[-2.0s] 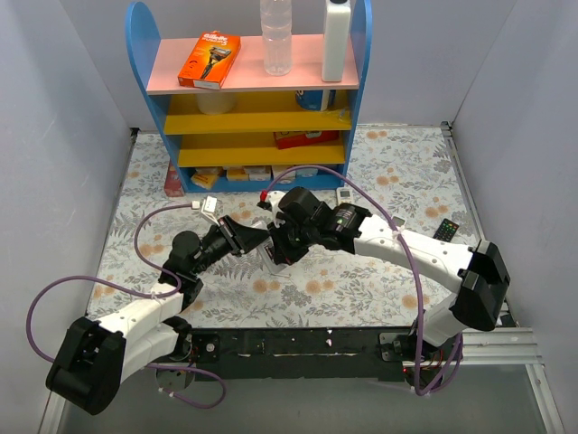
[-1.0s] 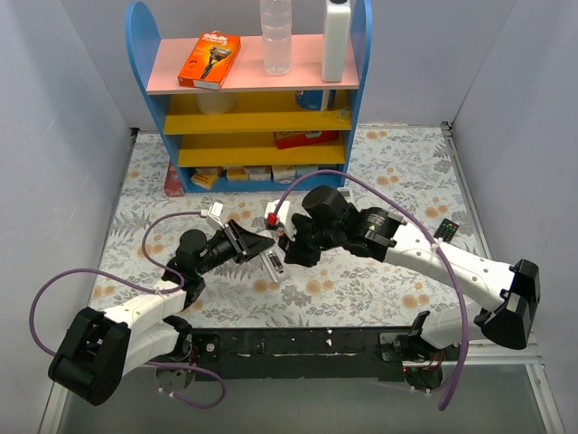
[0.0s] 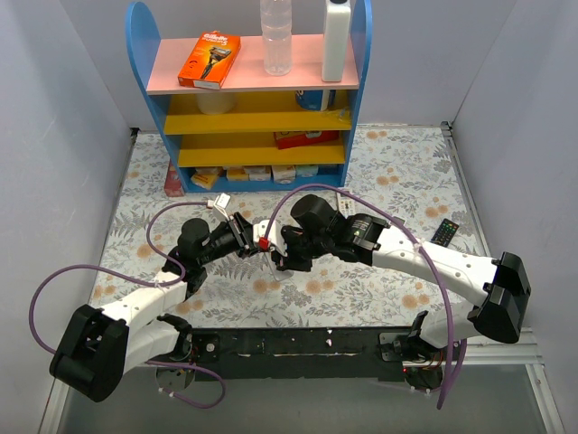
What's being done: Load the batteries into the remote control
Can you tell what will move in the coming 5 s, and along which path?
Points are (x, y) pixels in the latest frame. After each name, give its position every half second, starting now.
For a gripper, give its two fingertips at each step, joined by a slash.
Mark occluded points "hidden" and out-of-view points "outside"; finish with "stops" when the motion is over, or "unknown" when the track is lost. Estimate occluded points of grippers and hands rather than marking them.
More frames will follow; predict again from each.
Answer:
white remote with battery compartment: (275, 255) (275, 256) (270, 257) (257, 261) (241, 267) (240, 270) (248, 269) (257, 263) (262, 261) stops
robot's left gripper: (277, 239)/(279, 237) (277, 241)/(279, 239) (276, 242)/(277, 239) (252, 248)/(255, 246) (232, 256)/(236, 253) (231, 257)/(234, 254) (245, 254)/(249, 252) (258, 246)/(260, 246) (261, 244)/(263, 244) stops
robot's right gripper: (276, 268)/(276, 266) (277, 268)/(277, 267) (273, 263)/(273, 263) (273, 258)/(278, 247) (283, 271)/(291, 260) (284, 276)/(292, 265) (276, 262)/(286, 250) (269, 260)/(279, 250) (264, 258)/(273, 251) (265, 258)/(270, 254) (267, 258)/(271, 255)

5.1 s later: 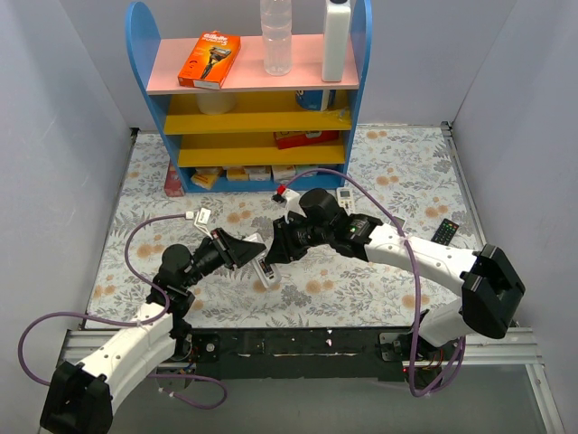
white remote with battery compartment: (263, 260) (255, 264) (247, 271) (246, 273) (246, 274) (246, 275) stops
white battery cover: (281, 273) (281, 273) (281, 273) (281, 273) (281, 273) (281, 273) (281, 273) (284, 272) (287, 265) (285, 248) (283, 233)
robot's left gripper: (263, 245)/(265, 245) (252, 246)/(255, 245) (241, 258)/(244, 255) (240, 261)/(244, 258) (242, 264)/(245, 260) (242, 264)/(245, 260) (237, 263)/(240, 259) (229, 273)/(242, 253) (216, 292)/(232, 265) (236, 247)/(256, 230) (263, 228)/(278, 232)
robot's right gripper: (267, 258)/(271, 255) (273, 256)/(279, 251) (291, 271)/(299, 264) (285, 277)/(293, 268) (288, 273)/(293, 267) (284, 273)/(291, 265) (286, 270)/(289, 267) (292, 266)/(292, 266) (297, 261)/(297, 261) (292, 237)/(292, 237) (291, 228)/(291, 228)

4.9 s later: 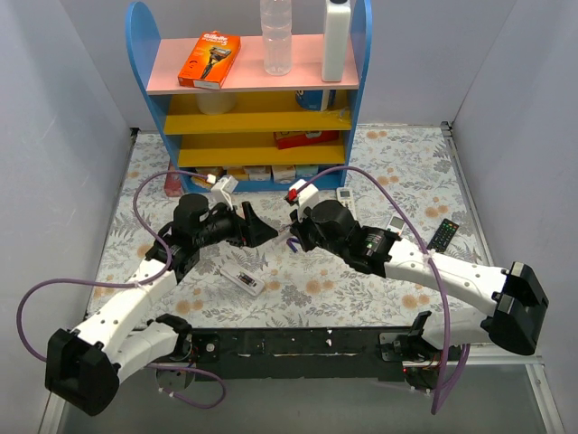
white battery cover: (283, 233) (284, 234) (286, 235) (286, 237) (287, 240) (285, 243) (285, 246) (290, 249) (296, 250) hidden hidden
robot's left gripper: (261, 229)/(277, 232) (278, 238)/(285, 242) (283, 238)/(284, 239) (283, 238)/(284, 240) (287, 241)/(287, 243) (288, 243)/(288, 245) (288, 244)/(289, 246) (283, 235)/(289, 254) (268, 239)/(290, 261) (224, 248)/(250, 234) (216, 257)/(240, 238)
robot's right gripper: (291, 228)/(291, 228) (290, 226)/(290, 226) (289, 230)/(294, 226) (294, 225)/(312, 211) (293, 240)/(306, 232) (289, 241)/(297, 237) (288, 242)/(291, 240) (290, 242)/(290, 242) (302, 246)/(302, 246) (300, 265)/(300, 265) (293, 275)/(293, 275)

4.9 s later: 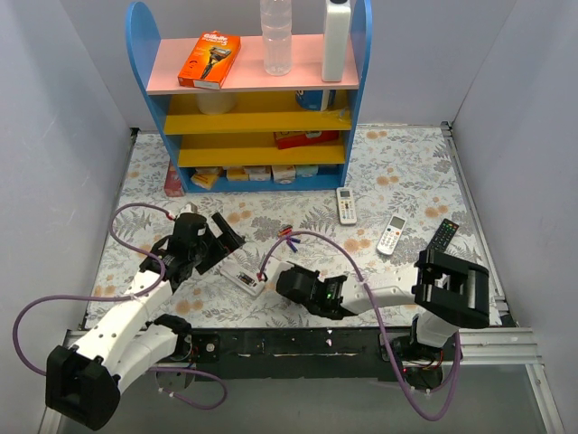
white remote with battery compartment: (242, 278) (242, 278) (242, 278) (242, 278) (242, 278) (244, 279) (256, 285) (264, 290) stops
robot's left gripper: (218, 258)/(243, 240) (213, 258)/(237, 239) (213, 263)/(239, 246) (215, 260)/(242, 247) (217, 263)/(244, 251) (221, 263)/(246, 252) (232, 272)/(254, 259) (240, 281)/(261, 265) (211, 266)/(229, 245) (170, 260)/(184, 234) (166, 257)/(183, 233)
robot's right gripper: (297, 270)/(297, 270) (286, 289)/(291, 278) (285, 289)/(300, 273) (295, 284)/(309, 270) (297, 290)/(306, 278) (297, 286)/(302, 279) (302, 284)/(305, 279) (291, 278)/(293, 272) (282, 285)/(284, 279) (281, 294)/(282, 288) (278, 292)/(280, 286)

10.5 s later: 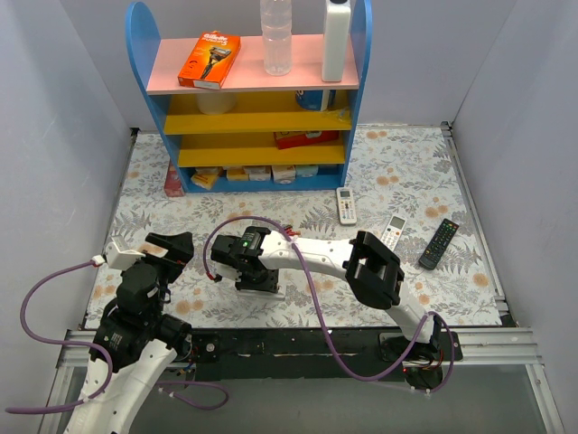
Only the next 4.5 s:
robot's left gripper: (169, 254)/(188, 232) (169, 253)/(188, 231) (170, 253)/(188, 231) (170, 253)/(188, 231) (171, 253)/(190, 231) (188, 255)/(211, 233) (219, 281)/(244, 262) (227, 285)/(252, 267) (230, 288)/(255, 271) (233, 289)/(259, 273)
robot's right gripper: (274, 290)/(275, 284) (274, 291)/(275, 284) (273, 291)/(273, 284) (271, 293)/(272, 282) (267, 292)/(268, 276) (291, 280)/(296, 273) (272, 284)/(276, 281) stops

